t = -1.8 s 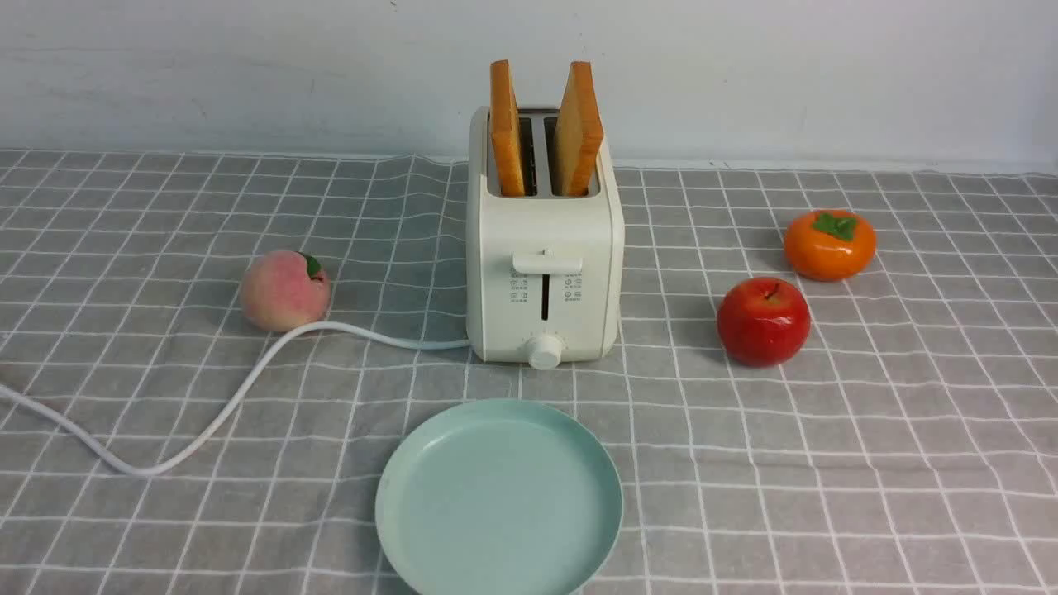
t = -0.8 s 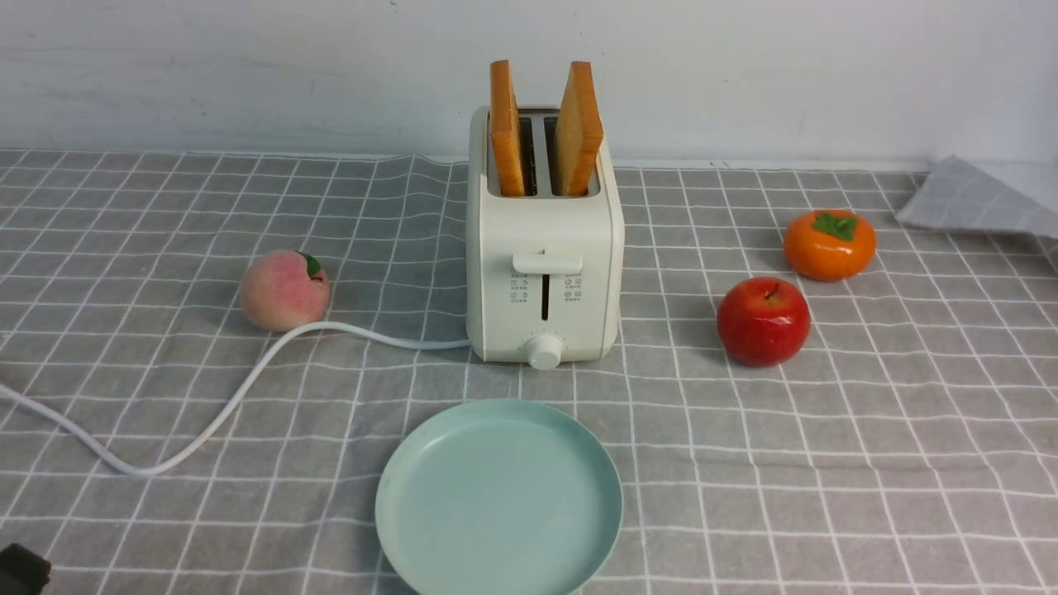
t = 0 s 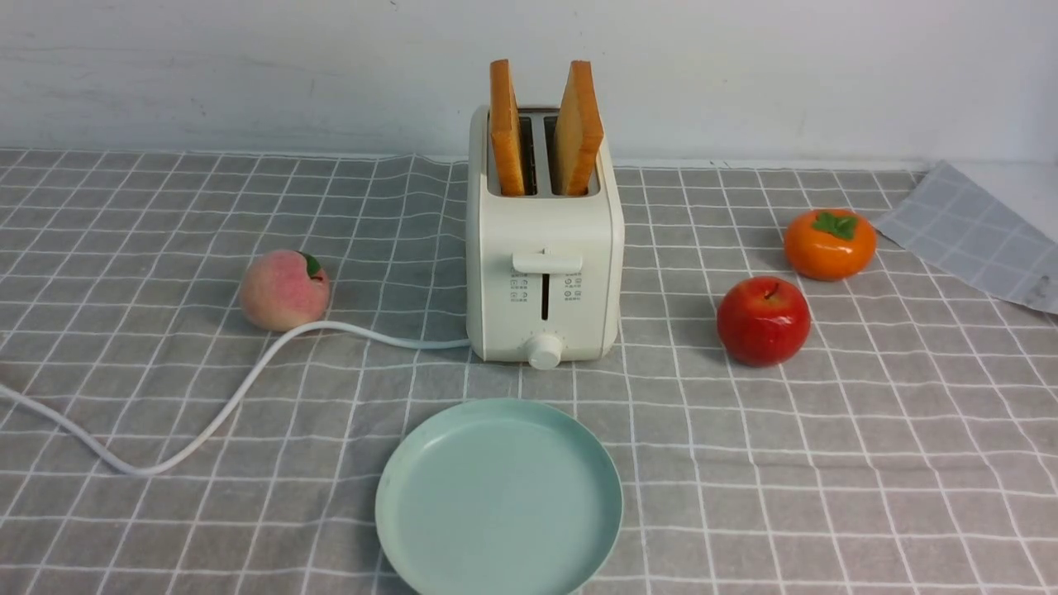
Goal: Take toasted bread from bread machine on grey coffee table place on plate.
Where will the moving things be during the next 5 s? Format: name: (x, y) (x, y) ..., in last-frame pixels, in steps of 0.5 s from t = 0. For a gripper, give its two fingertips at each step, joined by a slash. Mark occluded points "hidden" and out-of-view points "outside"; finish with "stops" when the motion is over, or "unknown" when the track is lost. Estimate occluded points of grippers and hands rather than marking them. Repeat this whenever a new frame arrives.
toasted bread slice: (508, 136) (508, 136) (505, 136) (503, 136) (503, 165) (516, 312) (529, 459) (504, 481) (484, 501) stops
robot's left gripper: outside (221, 262)/(221, 262) (447, 167)/(448, 167) (478, 144)/(546, 136) (473, 99)/(486, 99) outside (487, 453)/(501, 451) (444, 478)/(492, 476) (191, 327)/(199, 327) outside outside
robot's right gripper: outside outside (1007, 441)/(1023, 444) (995, 483)/(1017, 487) (1000, 477)/(1025, 480) (990, 453)/(1017, 458) (989, 457)/(1017, 462) (994, 462)/(1024, 467) (929, 299)/(959, 304) (635, 136)/(687, 137) (569, 139)/(610, 144)

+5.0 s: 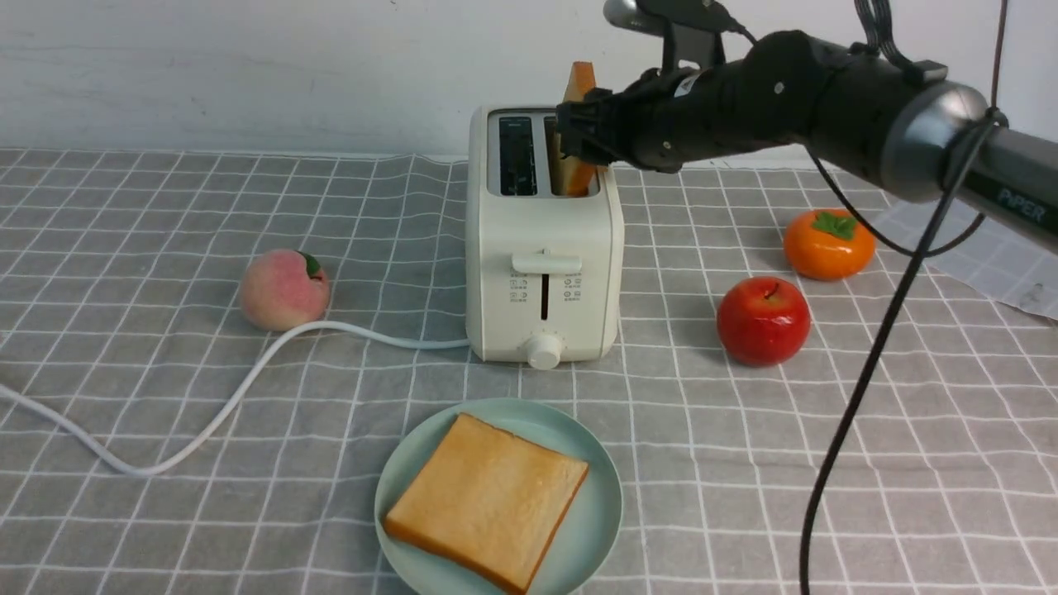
toasted bread slice: (577, 134) (640, 7) (569, 221) (498, 436) (518, 457) (523, 464) stops
robot's right gripper: (569, 139)/(610, 144) outside (645, 282)/(656, 279) (528, 397)/(540, 400) (553, 399)/(600, 397) (891, 153)/(920, 143) outside outside outside outside outside

